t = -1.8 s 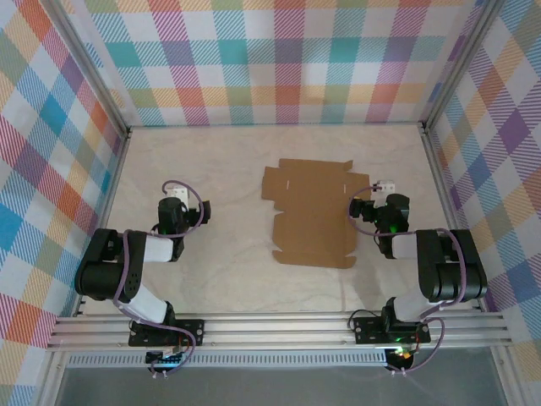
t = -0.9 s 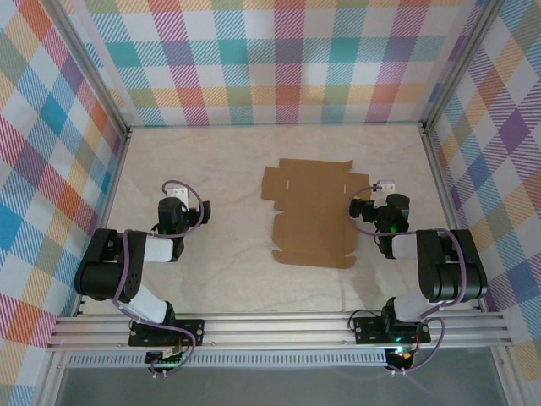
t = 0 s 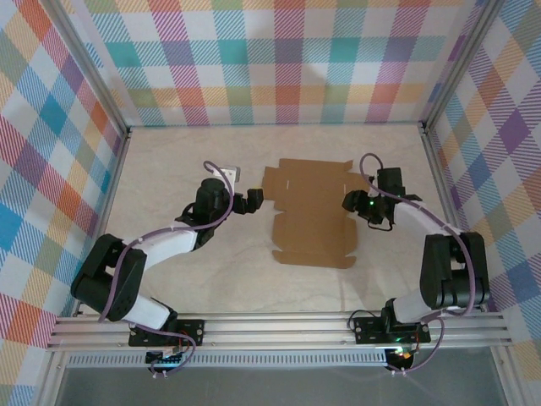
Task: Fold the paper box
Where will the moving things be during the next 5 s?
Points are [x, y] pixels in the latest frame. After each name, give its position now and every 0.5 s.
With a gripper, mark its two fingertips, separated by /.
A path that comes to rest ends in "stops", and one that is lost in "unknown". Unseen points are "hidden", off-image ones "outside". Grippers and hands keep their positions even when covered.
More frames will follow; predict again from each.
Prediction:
brown cardboard box blank: [314, 211] [304, 208] [294, 204] [283, 200] [277, 203] [271, 207] [266, 210] stops
robot's left gripper: [232, 184]/[259, 189] [232, 188]/[258, 192] [232, 190]/[258, 191] [235, 188]/[260, 185] [262, 184]/[286, 177] [285, 200]/[307, 192] [267, 213]/[288, 214] [267, 214]/[287, 215] [267, 214]/[286, 215] [269, 213]/[287, 213] [265, 204]/[285, 203]
robot's right gripper: [346, 204]/[360, 211] [348, 209]/[349, 209] [335, 210]/[335, 210] [305, 206]/[315, 218] [340, 188]/[359, 204] [340, 163]/[360, 175] [330, 157]/[350, 163] [317, 182]/[325, 188] [311, 184]/[316, 187] [314, 184]/[315, 184] [311, 188]/[311, 188]

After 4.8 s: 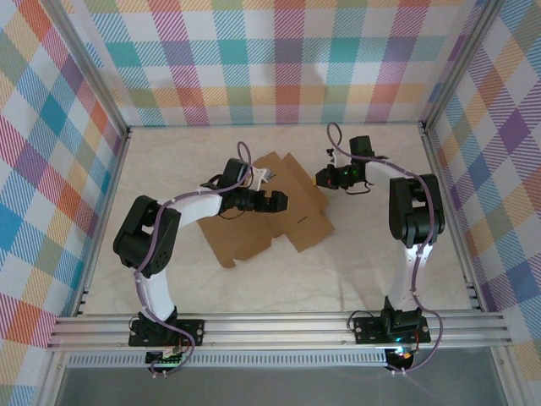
brown cardboard box blank: [265, 209] [264, 209] [263, 210] [262, 210] [262, 210] [263, 209] [267, 204] [270, 203] [272, 213] [273, 218] [273, 220]
robot's left gripper: [268, 204]/[287, 204] [265, 205]/[285, 203] [266, 204]/[286, 202] [266, 204]/[286, 202] [266, 204]/[286, 202] [262, 202]/[283, 199] [228, 190]/[250, 179] [216, 188]/[238, 176] [222, 183]/[244, 173] [236, 174]/[255, 171] [241, 190]/[252, 191]

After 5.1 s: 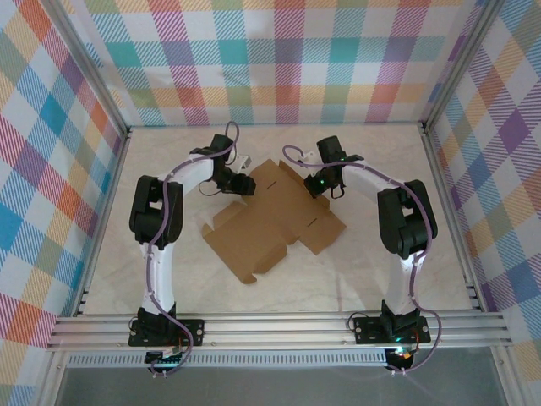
robot's left gripper: [242, 192]/[253, 193] [246, 195]/[255, 197] [252, 193]/[261, 194] [256, 199]/[264, 199] [256, 205]/[265, 205] [257, 202]/[266, 202] [260, 201]/[269, 200] [259, 197]/[272, 196] [258, 160]/[275, 164] [270, 146]/[287, 146] [273, 163]/[285, 161]

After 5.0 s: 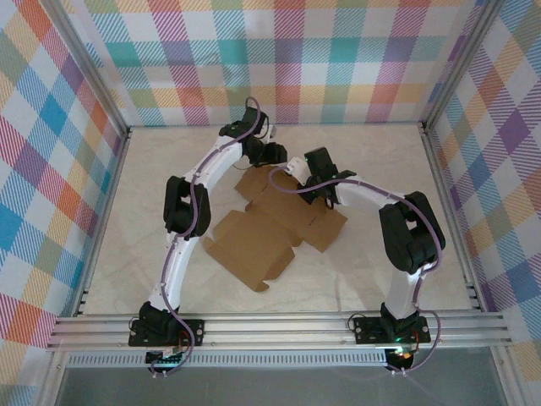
robot's left gripper: [273, 163]/[285, 161] [280, 169]/[287, 167] [281, 175]/[288, 171] [282, 175]/[288, 168] [283, 175]/[289, 169] [284, 173]/[289, 168] [287, 169]/[289, 167] [278, 174]/[288, 161] [284, 171]/[291, 161] [287, 169]/[288, 167] [260, 175]/[280, 156]

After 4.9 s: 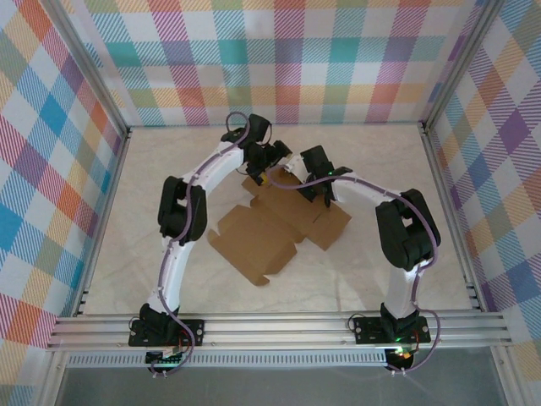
brown cardboard box blank: [278, 222] [281, 216] [284, 211] [286, 204] [288, 201] [290, 205] [292, 211] [292, 207] [287, 206] [284, 203] [280, 200]
robot's left gripper: [268, 177]/[287, 158] [239, 158]/[264, 148] [218, 159]/[240, 150] [218, 162]/[240, 153] [224, 164]/[245, 156] [244, 164]/[260, 165] [253, 165]/[267, 170] [253, 165]/[267, 170] [249, 169]/[262, 174] [246, 172]/[259, 175] [230, 178]/[245, 178]
robot's right gripper: [308, 182]/[308, 182] [318, 183]/[318, 183] [314, 180]/[314, 180] [309, 164]/[309, 163] [305, 160]/[306, 160] [305, 161]/[306, 161] [306, 164]/[306, 164] [307, 162]/[308, 162] [301, 163]/[301, 163] [296, 161]/[296, 161] [293, 162]/[293, 162]

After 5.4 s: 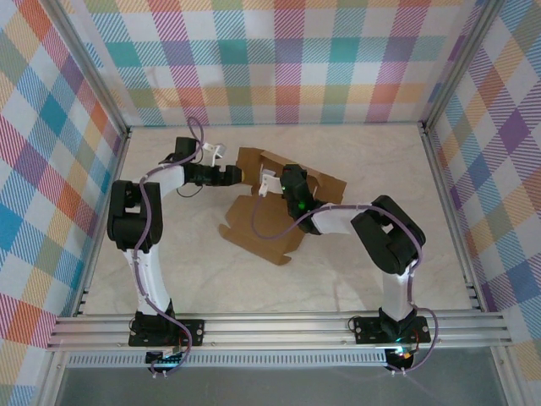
brown cardboard box blank: [278, 204] [282, 194] [278, 200] [273, 208] [273, 208] [273, 205] [272, 204] [270, 204] [268, 203] [266, 202] [268, 193]
robot's left gripper: [228, 178]/[243, 177] [201, 170]/[217, 163] [195, 167]/[213, 157] [199, 174]/[217, 167] [219, 176]/[232, 173] [223, 174]/[235, 171] [222, 170]/[237, 166] [220, 172]/[238, 167] [219, 172]/[237, 167] [211, 175]/[228, 167] [212, 173]/[227, 166]
robot's right gripper: [290, 166]/[291, 166] [289, 161]/[289, 161] [282, 170]/[282, 170] [274, 184]/[274, 184] [276, 185]/[276, 184] [276, 175]/[276, 175] [276, 166]/[276, 166] [279, 174]/[279, 174] [280, 176]/[281, 176] [274, 162]/[274, 162] [272, 158]/[272, 157]

